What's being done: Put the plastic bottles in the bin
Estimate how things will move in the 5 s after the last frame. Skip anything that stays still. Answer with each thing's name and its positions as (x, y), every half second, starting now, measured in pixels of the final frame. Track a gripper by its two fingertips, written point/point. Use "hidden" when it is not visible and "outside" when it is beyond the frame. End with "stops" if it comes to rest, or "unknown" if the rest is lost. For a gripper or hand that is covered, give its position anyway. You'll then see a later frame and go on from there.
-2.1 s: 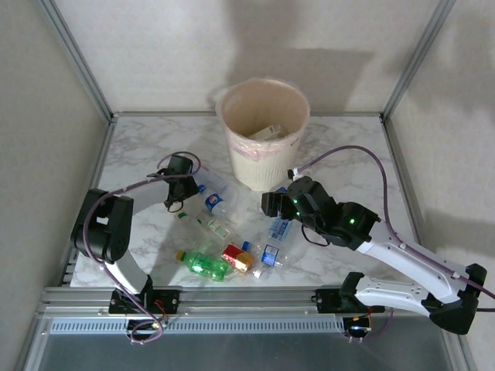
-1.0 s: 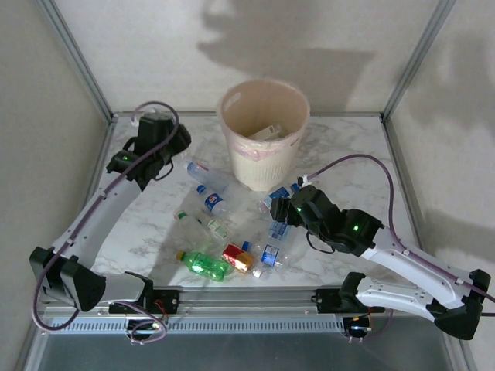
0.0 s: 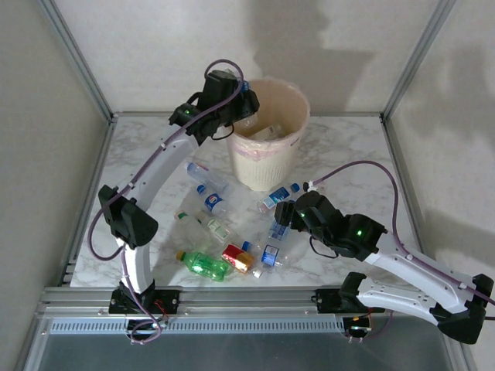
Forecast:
clear bottle with dark blue label: (244, 97) (244, 116) (243, 136) stops
green bottle with yellow cap: (204, 265) (204, 265) (204, 265) (204, 265) (204, 265) (204, 265) (202, 261) (200, 257) (204, 229) (246, 141) (281, 91)
robot's left gripper: (238, 108)/(254, 101) (241, 111)/(262, 103) (236, 106)/(262, 96) (185, 123)/(210, 112) (152, 182)/(174, 167) (141, 197)/(160, 180) (144, 199)/(163, 181) (144, 198)/(162, 180) (145, 195)/(163, 177) (149, 194)/(167, 177) (155, 194)/(172, 178)
robot's right gripper: (280, 208)/(303, 211) (281, 209)/(304, 212) (279, 210)/(304, 213) (259, 224)/(282, 220) (217, 259)/(237, 243) (194, 270)/(210, 250) (196, 275)/(209, 256) (199, 273)/(208, 258) (191, 243)/(204, 228) (244, 126)/(263, 124) (274, 93)/(291, 96)

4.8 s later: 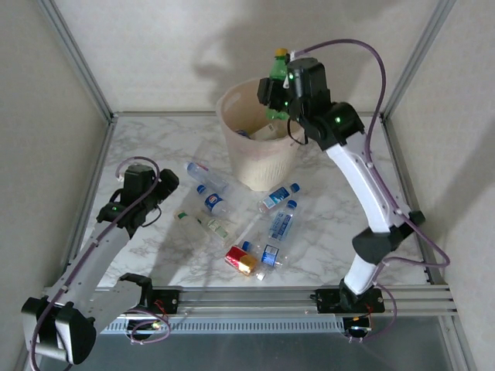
green bottle with yellow cap: (278, 87) (284, 98) (275, 133) (273, 140) stops
bluish clear bottle with white cap: (207, 178) (207, 178) (207, 178) (207, 178) (207, 178) (207, 178) (207, 178) (207, 178) (206, 177) (204, 170) (196, 146)
robot's left gripper: (153, 194)/(170, 177) (155, 194)/(173, 178) (156, 194)/(174, 178) (165, 195)/(183, 180) (168, 196)/(187, 181) (180, 180)/(198, 165) (189, 174)/(206, 160) (193, 177)/(208, 163) (192, 179)/(206, 168) (193, 177)/(205, 168) (184, 144)/(196, 133)
robot's right gripper: (265, 86)/(284, 89) (272, 98)/(292, 101) (274, 98)/(300, 103) (273, 147)/(299, 148) (279, 184)/(303, 186) (284, 190)/(307, 193) (288, 196)/(311, 200) (291, 196)/(313, 200) (294, 198)/(316, 203) (298, 198)/(320, 204) (298, 198)/(321, 204)

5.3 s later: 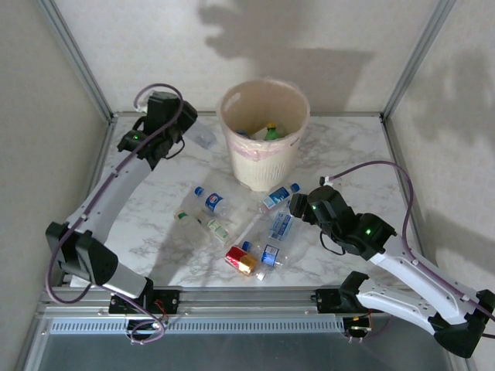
bluish clear bottle with white cap: (189, 128) (220, 116) (251, 104) (262, 124) (258, 132) stops
water bottle with long blue label: (282, 225) (282, 225) (282, 225) (282, 225) (282, 225) (282, 225) (282, 225) (282, 224) (283, 224) (288, 220) (306, 190)
robot's left gripper: (176, 123)/(188, 110) (195, 97)/(207, 84) (235, 94)/(248, 82) (241, 107)/(261, 94) (219, 101)/(247, 86) (180, 148)/(207, 137) (166, 174)/(190, 160) (171, 185)/(193, 171) (172, 192)/(193, 178) stops
robot's right gripper: (297, 199)/(319, 205) (297, 200)/(319, 206) (298, 202)/(320, 208) (299, 205)/(321, 211) (292, 205)/(316, 212) (281, 217)/(308, 224) (273, 224)/(298, 231) (271, 226)/(294, 231) (275, 228)/(292, 232) (281, 224)/(295, 228) (297, 191)/(312, 197)

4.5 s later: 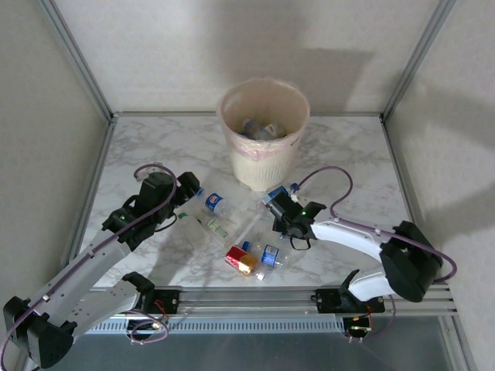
water bottle with long blue label: (288, 220) (306, 190) (303, 123) (292, 93) (282, 118) (279, 138) stops
clear bottle with green neck band: (193, 230) (193, 230) (193, 230) (193, 230) (193, 230) (193, 230) (193, 230) (193, 230) (193, 230) (193, 230) (198, 172)
robot's left gripper: (172, 192)/(191, 178) (174, 194)/(192, 180) (175, 195)/(193, 181) (174, 195)/(192, 181) (174, 196)/(191, 182) (171, 204)/(189, 190) (175, 229)/(194, 215) (180, 230)/(198, 218) (182, 232)/(198, 222) (184, 231)/(197, 222) (176, 194)/(189, 184)
robot's right gripper: (281, 224)/(295, 228) (297, 193)/(312, 198) (291, 126)/(308, 131) (282, 96)/(299, 101) (276, 102)/(297, 108) (286, 108)/(310, 116) (285, 169)/(308, 172) (284, 192)/(306, 195) (282, 194)/(304, 197) stops

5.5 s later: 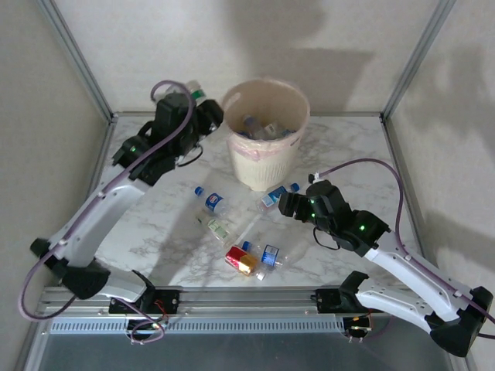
clear bottle with green neck band: (203, 113) (240, 94) (249, 120) (256, 128) stops
robot's left gripper: (203, 117)/(216, 108) (234, 93)/(247, 84) (235, 104)/(254, 91) (217, 109)/(238, 96) (174, 152)/(193, 138) (173, 173)/(191, 158) (173, 175)/(191, 160) (173, 175)/(191, 161) (173, 182)/(191, 167) stops
robot's right gripper: (283, 199)/(305, 203) (287, 198)/(307, 202) (286, 199)/(308, 203) (274, 205)/(297, 208) (242, 242)/(265, 232) (255, 251)/(279, 239) (259, 259)/(284, 247) (265, 256)/(287, 249) (265, 253)/(283, 248) (257, 245)/(282, 238) (264, 248)/(283, 242)

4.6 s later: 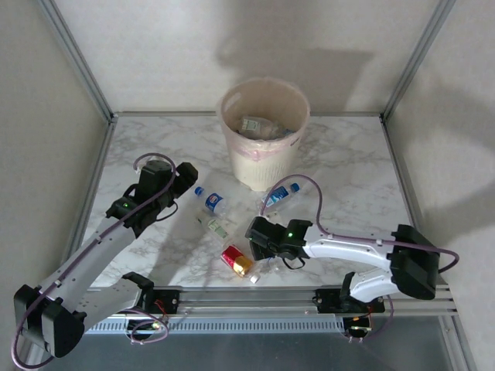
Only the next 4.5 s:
clear bottle with blue cap and label: (268, 253) (267, 251) (265, 238) (262, 198) (264, 141) (272, 112) (281, 117) stops
robot's left gripper: (174, 185)/(190, 169) (173, 186)/(189, 171) (172, 187)/(189, 172) (174, 190)/(189, 174) (176, 200)/(191, 185) (180, 202)/(196, 186) (185, 203)/(201, 188) (191, 202)/(207, 187) (197, 197)/(213, 184) (199, 201)/(214, 190)
robot's right gripper: (259, 248)/(283, 241) (264, 248)/(282, 243) (265, 244)/(279, 240) (245, 180)/(261, 177) (269, 96)/(284, 98) (249, 96)/(275, 99) (259, 112)/(284, 114) (261, 179)/(284, 177) (269, 196)/(291, 195) (269, 198)/(291, 198)

